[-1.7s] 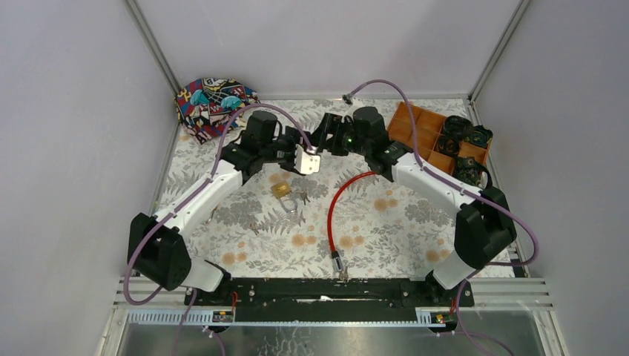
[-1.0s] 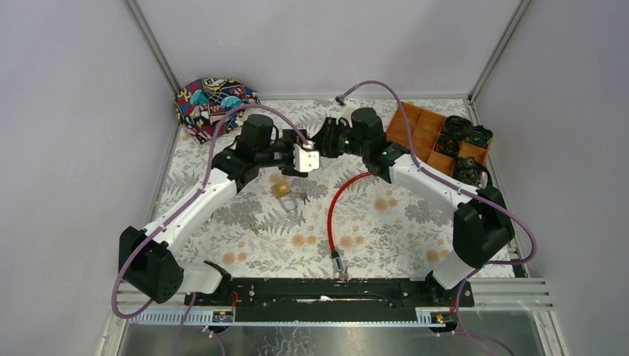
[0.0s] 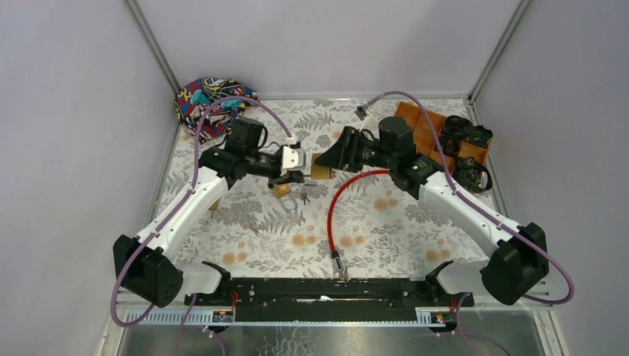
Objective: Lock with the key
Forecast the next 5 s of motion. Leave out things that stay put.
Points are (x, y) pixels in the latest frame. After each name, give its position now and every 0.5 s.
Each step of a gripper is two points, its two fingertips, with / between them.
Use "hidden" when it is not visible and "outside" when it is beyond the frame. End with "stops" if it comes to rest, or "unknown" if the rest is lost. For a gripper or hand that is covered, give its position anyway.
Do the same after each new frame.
brass padlock: (316, 168) (316, 182) (316, 192) (324, 185) (335, 171) (337, 171) (339, 171) (341, 170) (341, 166) stops
robot's left gripper: (305, 179)/(305, 179) (303, 186)/(303, 186) (305, 189)/(305, 189) (309, 182)/(307, 205) (306, 152)/(310, 179) (315, 164)/(314, 179) (322, 171)/(322, 171) (323, 170)/(323, 170) (322, 166)/(322, 166) (317, 161)/(316, 174) (314, 165)/(314, 165)
robot's right gripper: (316, 160)/(325, 163) (325, 180)/(341, 167) (317, 193)/(324, 182) (321, 190)/(323, 187) (341, 173)/(340, 168) (341, 174)/(340, 169) (341, 172)/(340, 167) (344, 180)/(346, 156) (343, 170)/(342, 165) stops

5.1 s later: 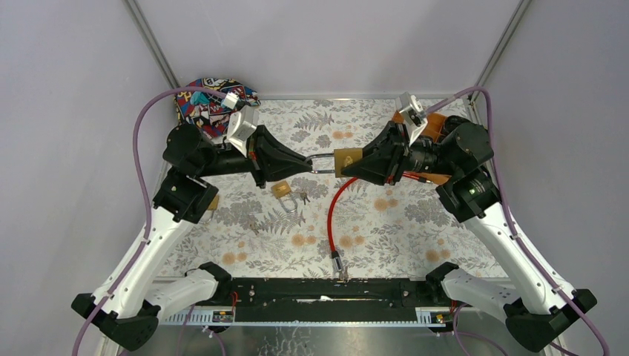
brass padlock: (340, 162) (345, 158) (347, 153) (353, 142) (359, 130) (357, 136) (359, 142) (366, 139) (374, 131) (381, 138) (384, 153)
robot's left gripper: (315, 166)/(315, 166) (322, 164)/(322, 164) (327, 162)/(327, 162) (338, 155)/(338, 155) (349, 140)/(349, 140) (335, 130)/(335, 130) (343, 139)/(343, 139) (356, 136)/(356, 136) (367, 130)/(367, 130) (370, 126)/(370, 126) (369, 156)/(369, 156)
robot's right gripper: (342, 168)/(342, 162) (344, 163)/(343, 157) (342, 161)/(341, 154) (345, 148)/(345, 140) (350, 131)/(352, 125) (345, 141)/(347, 136) (345, 147)/(346, 143) (355, 140)/(356, 137) (361, 134)/(363, 131) (366, 132)/(368, 128) (369, 158)/(369, 152)

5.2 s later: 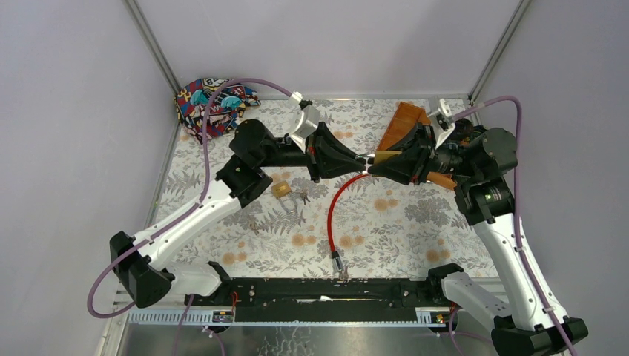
brass padlock: (381, 161) (356, 171) (337, 181) (333, 186) (332, 182) (328, 175) (325, 168) (320, 166) (305, 147) (280, 155) (254, 164)
small silver key: hidden hidden (354, 197) (348, 205) hidden hidden hidden hidden (348, 201) (314, 195) (277, 189)
robot's left gripper: (368, 165)/(368, 167) (364, 172)/(364, 174) (338, 174)/(338, 175) (336, 175)/(336, 176) (337, 172)/(337, 173) (336, 167)/(336, 168) (324, 153)/(324, 154) (316, 153)/(316, 154) (302, 133)/(302, 135) (256, 123)/(257, 123) (231, 145)/(231, 144)
robot's right gripper: (367, 165)/(367, 159) (364, 170)/(367, 143) (369, 194)/(375, 166) (342, 209)/(345, 184) (340, 194)/(341, 181) (337, 190)/(337, 190) (335, 181)/(335, 181) (335, 180)/(335, 180) (349, 201)/(349, 201) (302, 173)/(302, 173) (253, 180)/(253, 180)

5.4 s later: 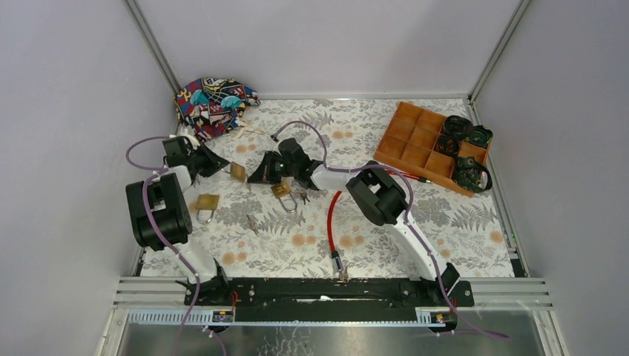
red cable lock: (354, 205) (354, 205) (354, 205) (354, 205) (354, 205) (346, 210) (336, 211) (334, 211) (332, 210) (333, 203) (335, 194)
robot's left gripper: (225, 160)/(226, 159) (214, 177)/(218, 173) (195, 178)/(214, 164) (235, 139)/(259, 140) (282, 164)/(294, 182) (290, 183)/(302, 195) (304, 200)/(318, 214) (310, 188)/(324, 207) (322, 200)/(325, 205) (324, 195)/(325, 196) (321, 189)/(321, 191)
robot's right gripper: (250, 181)/(250, 181) (252, 180)/(253, 180) (252, 174)/(265, 174) (331, 154)/(347, 134) (360, 189)/(364, 170) (361, 185)/(361, 184) (360, 188)/(361, 186) (361, 188)/(361, 186) (362, 186)/(362, 184) (361, 195)/(372, 167) (374, 189)/(388, 170)

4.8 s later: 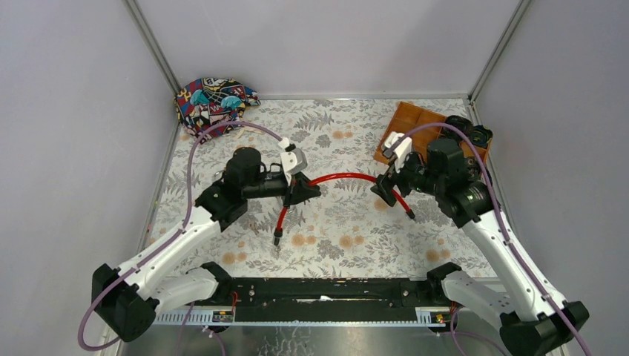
red cable lock: (335, 195) (334, 193) (332, 188) (359, 147) (356, 148) (352, 149) (354, 145) (366, 127) (361, 132) (363, 132) (395, 127)
robot's left gripper: (322, 190)/(322, 192) (321, 188)/(321, 190) (312, 177)/(316, 188) (290, 165)/(303, 187) (292, 178)/(299, 189) (293, 169)/(305, 183) (295, 173)/(307, 191) (299, 163)/(313, 180) (310, 154)/(323, 165) (323, 167)/(325, 168) (338, 170)/(336, 179)
robot's right gripper: (372, 188)/(388, 164) (377, 188)/(385, 177) (374, 175)/(376, 173) (389, 151)/(391, 149) (388, 150)/(390, 148) (386, 146)/(388, 144) (393, 136)/(395, 135) (398, 134)/(401, 133) (395, 136)/(398, 135) (394, 136)/(396, 135) (414, 87)/(414, 84)

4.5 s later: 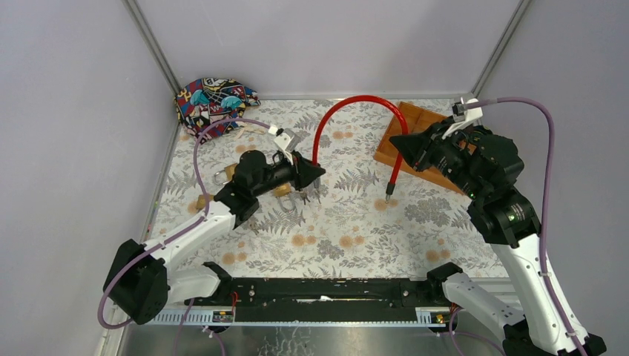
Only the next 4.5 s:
red cable lock: (363, 132) (397, 127) (426, 112) (436, 85) (442, 70) (457, 38) (448, 25) (426, 45) (388, 70) (379, 75)
robot's left gripper: (324, 167)/(326, 169) (338, 171)/(336, 180) (361, 179)/(358, 188) (368, 125)/(368, 133) (369, 119)/(370, 126) (381, 67)/(383, 74) (382, 41)/(385, 48) (376, 66)/(379, 72) (381, 110)/(384, 114) (384, 114)/(389, 121)
robot's right gripper: (393, 136)/(396, 135) (415, 87)/(415, 84) (441, 96)/(440, 92) (452, 66)/(452, 64) (446, 62)/(446, 60) (471, 49)/(469, 47) (441, 37)/(439, 37) (428, 41)/(428, 41) (403, 58)/(404, 57) (393, 65)/(394, 64)

